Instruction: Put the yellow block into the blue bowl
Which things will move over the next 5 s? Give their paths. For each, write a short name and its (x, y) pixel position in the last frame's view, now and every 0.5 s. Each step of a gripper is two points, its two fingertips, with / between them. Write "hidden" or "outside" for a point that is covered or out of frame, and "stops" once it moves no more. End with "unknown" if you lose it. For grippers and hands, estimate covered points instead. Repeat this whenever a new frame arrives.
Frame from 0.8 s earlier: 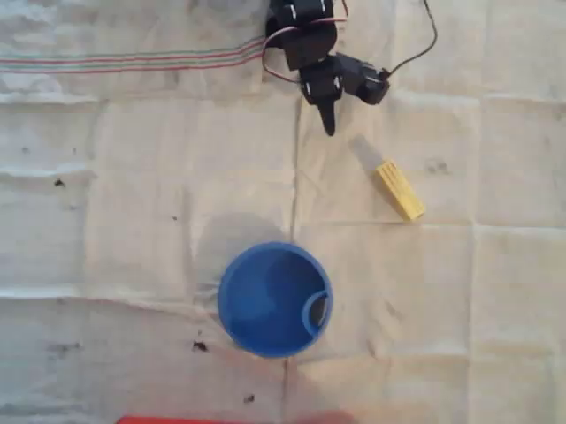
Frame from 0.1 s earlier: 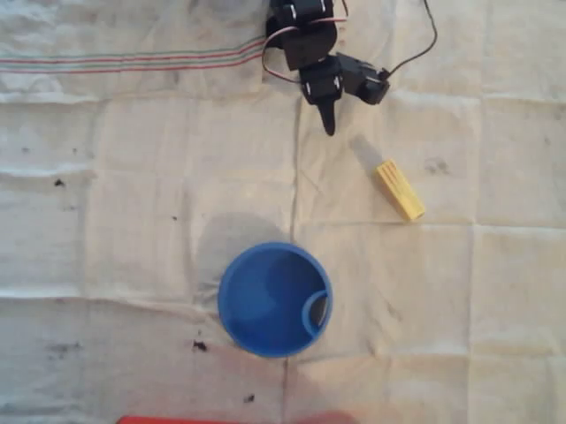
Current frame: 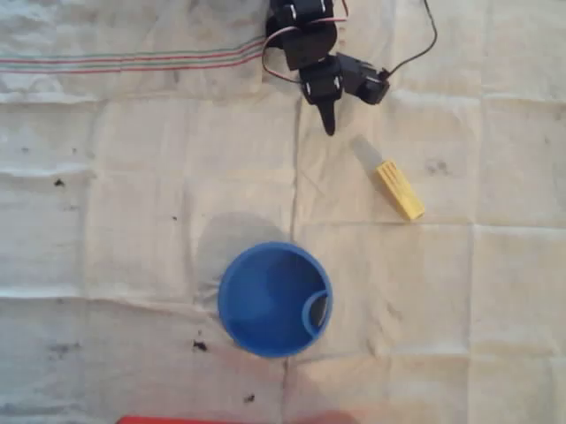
yellow block: (401, 191) (401, 191) (401, 191) (401, 191) (401, 191) (401, 191) (401, 191) (401, 191) (400, 192) (405, 201) (373, 223)
gripper: (330, 134)/(330, 134) (330, 134)/(330, 134) (331, 135)/(331, 135) (370, 138)/(370, 138) (397, 192)/(398, 192) (399, 187)/(425, 174) (392, 186)/(419, 173) (391, 189)/(417, 176) (389, 193)/(414, 180) (390, 194)/(396, 191) (400, 219)/(407, 218)

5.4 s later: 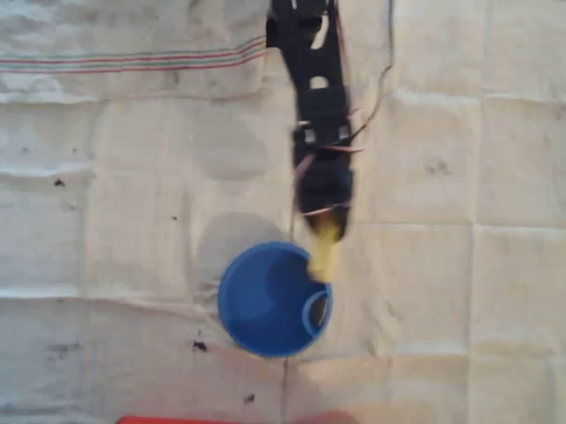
yellow block: (326, 246) (283, 278) (279, 291) (283, 294) (286, 297) stops
gripper: (326, 240)/(332, 241) (283, 275)/(289, 277) (276, 287)/(293, 292) (276, 282)/(293, 287) (310, 208)/(310, 208) (323, 143)/(323, 144) (322, 143)/(322, 143) (334, 141)/(334, 141) stops

